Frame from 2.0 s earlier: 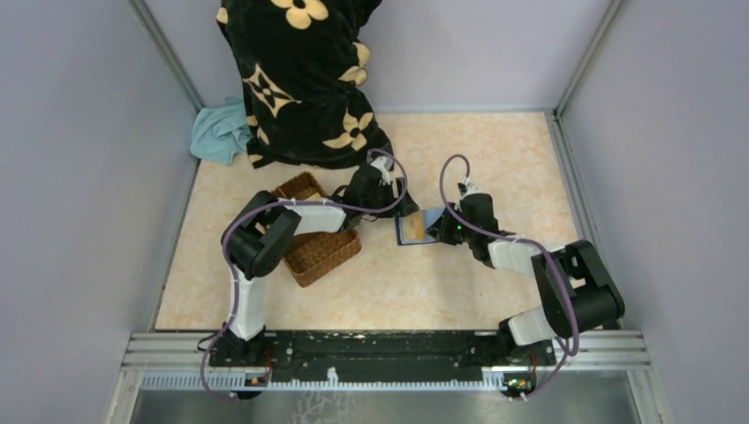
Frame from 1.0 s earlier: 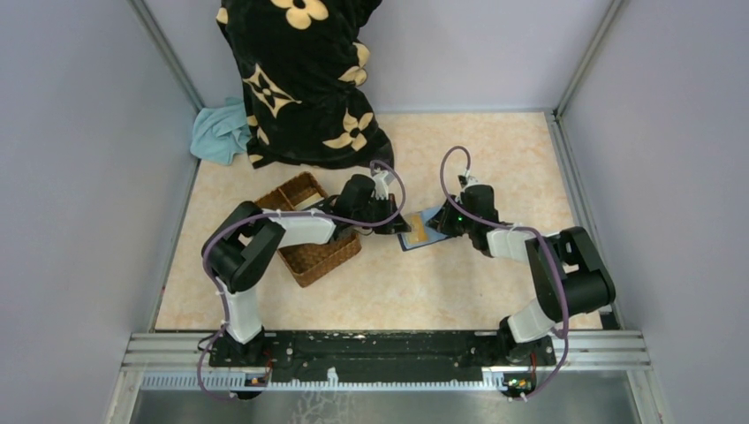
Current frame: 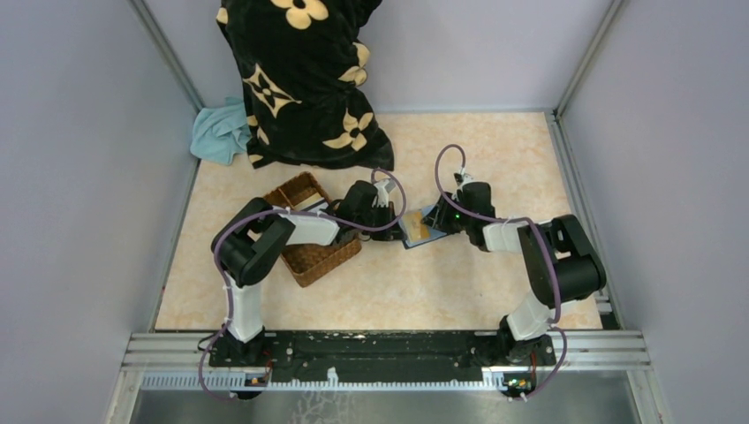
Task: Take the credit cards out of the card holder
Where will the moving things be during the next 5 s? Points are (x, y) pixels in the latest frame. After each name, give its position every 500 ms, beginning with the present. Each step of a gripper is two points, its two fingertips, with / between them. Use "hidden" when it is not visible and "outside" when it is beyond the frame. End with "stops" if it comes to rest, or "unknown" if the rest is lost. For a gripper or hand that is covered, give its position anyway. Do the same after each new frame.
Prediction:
gold credit card: (417, 226) (417, 225) (416, 225) (416, 224) (415, 224) (416, 224) (418, 223) (423, 222) (431, 219) (435, 218) (435, 212)
robot's left gripper: (406, 237)/(406, 237) (407, 236)/(407, 236) (407, 236)/(407, 236) (407, 236)/(407, 236) (407, 236)/(407, 236) (408, 236)/(408, 236) (409, 236)/(409, 236) (410, 235)/(410, 235) (411, 236)/(411, 236) (411, 236)/(411, 236) (409, 231)/(421, 235)
robot's right gripper: (422, 221)/(427, 222) (421, 222)/(425, 223) (419, 220)/(422, 221) (417, 222)/(421, 222) (412, 220)/(415, 220) (411, 231)/(414, 231) (417, 230)/(419, 230) (421, 228)/(423, 228) (428, 224)/(430, 225) (435, 224)/(435, 224) (437, 217)/(437, 217)

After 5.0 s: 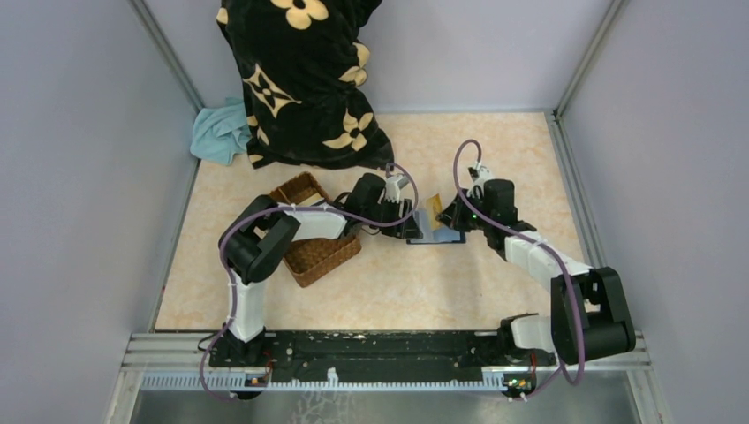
gold credit card: (435, 212) (425, 212) (417, 217) (409, 227) (407, 230) (407, 230) (408, 229) (404, 221) (404, 221) (395, 210) (360, 179)
robot's left gripper: (409, 231)/(422, 235) (387, 205)/(400, 210) (392, 219)/(396, 224) (396, 215)/(396, 222) (396, 216)/(397, 223) (398, 216)/(398, 223) (399, 214)/(399, 221) (398, 221)/(397, 225) (397, 221)/(397, 221) (396, 212)/(396, 212) (344, 183)/(344, 183)
robot's right gripper: (438, 217)/(438, 217) (430, 217)/(430, 217) (423, 222)/(423, 222) (411, 233)/(411, 233) (410, 236)/(410, 236) (410, 236)/(410, 236) (411, 237)/(411, 237) (409, 226)/(409, 226) (408, 226)/(408, 226) (412, 221)/(422, 219) (416, 219)/(426, 218)

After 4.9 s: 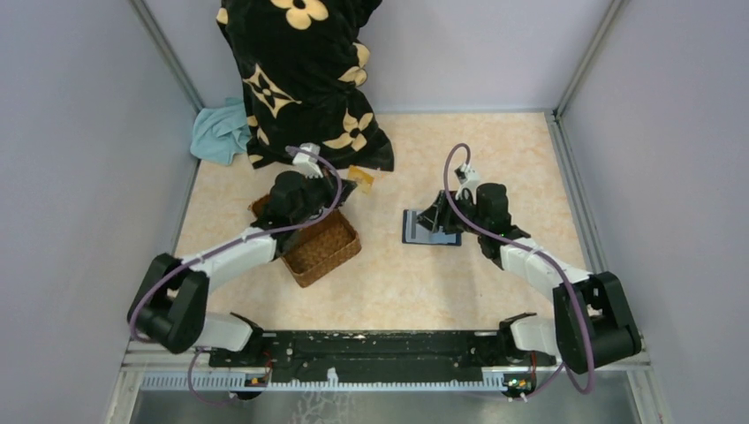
robot's left gripper: (354, 182)/(354, 182) (302, 194)/(302, 194) (301, 198)/(301, 198) (306, 191)/(306, 191) (307, 199)/(317, 191) (296, 197)/(314, 182) (315, 182)/(331, 176) (352, 187)/(371, 184) (371, 188)/(385, 188) (364, 199)/(376, 193) (363, 201)/(375, 195)
robot's right gripper: (416, 217)/(427, 217) (412, 223)/(422, 223) (412, 223)/(421, 223) (410, 232)/(419, 232) (410, 232)/(419, 233) (409, 234)/(419, 234) (427, 224)/(427, 224) (425, 223)/(441, 223) (413, 218)/(433, 213) (409, 224)/(430, 217) (410, 224)/(422, 221)

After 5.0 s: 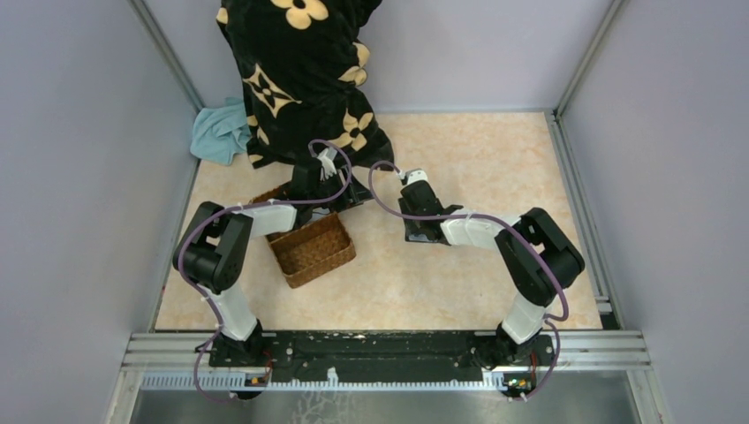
blue card holder: (432, 226) (432, 225) (429, 226) (425, 228) (423, 230) (422, 232) stops
robot's left gripper: (363, 201)/(375, 195) (363, 202)/(376, 196) (365, 204)/(377, 198) (369, 206)/(380, 201) (388, 210)/(397, 208) (401, 221)/(405, 221) (418, 221)/(421, 221) (420, 224)/(422, 224) (420, 224)/(422, 224) (401, 217)/(409, 218) (405, 220)/(409, 221)
robot's right gripper: (411, 224)/(421, 221) (412, 222)/(418, 221) (416, 222)/(416, 222) (419, 220)/(419, 220) (418, 223)/(418, 223) (421, 222)/(421, 222) (422, 223)/(422, 223) (428, 214)/(439, 217) (431, 215)/(435, 216) (432, 228)/(432, 228) (434, 230)/(434, 230)

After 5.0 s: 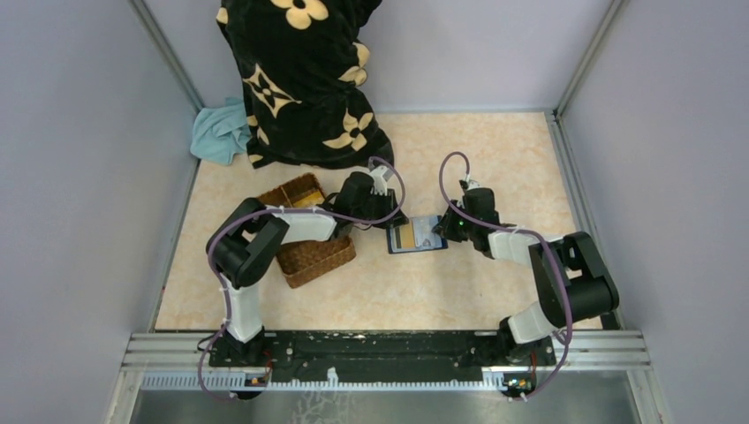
silver-white credit card: (426, 232) (426, 232) (426, 232) (426, 232) (426, 232) (425, 232) (422, 231) (408, 224) (405, 215) (408, 208) (409, 204)
robot's left gripper: (405, 220)/(409, 221) (405, 212)/(417, 217) (398, 212)/(421, 217) (402, 229)/(418, 230) (406, 234)/(420, 234) (408, 232)/(418, 231) (413, 231)/(413, 231) (397, 224)/(397, 224) (398, 215)/(398, 215) (397, 207)/(397, 207) (401, 205)/(401, 205)
robot's right gripper: (434, 230)/(434, 230) (434, 229)/(434, 229) (434, 229)/(434, 229) (433, 229)/(433, 229) (432, 229)/(432, 229) (430, 229)/(430, 229) (429, 229)/(429, 229) (429, 229)/(429, 229) (428, 233)/(428, 233) (420, 215)/(428, 214) (416, 217)/(419, 215)

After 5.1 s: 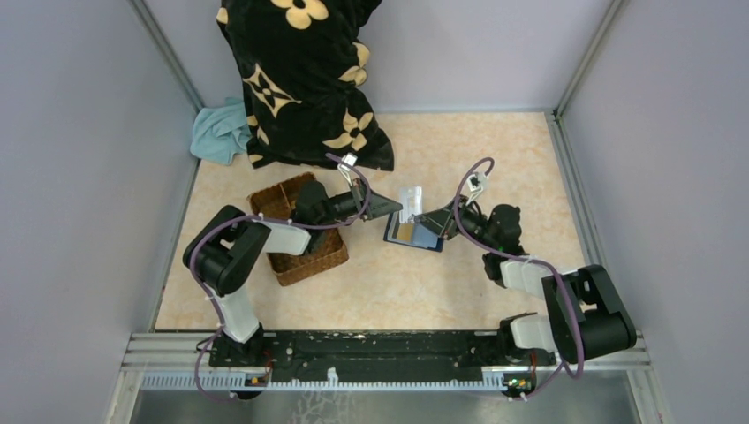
silver-white credit card: (410, 205) (408, 209) (403, 218) (400, 224) (397, 223) (378, 216) (341, 210) (304, 204) (306, 207) stops
robot's left gripper: (402, 207)/(402, 207) (402, 213)/(402, 213) (394, 211)/(393, 213) (394, 213)/(393, 213) (393, 218)/(393, 218) (375, 183)/(375, 183) (305, 183)/(305, 183) (288, 196)/(288, 196) (294, 197)/(294, 197) (301, 194)/(301, 194) (292, 196)/(304, 186)
robot's right gripper: (416, 216)/(417, 216) (415, 221)/(415, 221) (410, 231)/(410, 231) (407, 236)/(407, 236) (406, 238)/(406, 238) (412, 227)/(413, 227) (411, 231)/(412, 231) stops

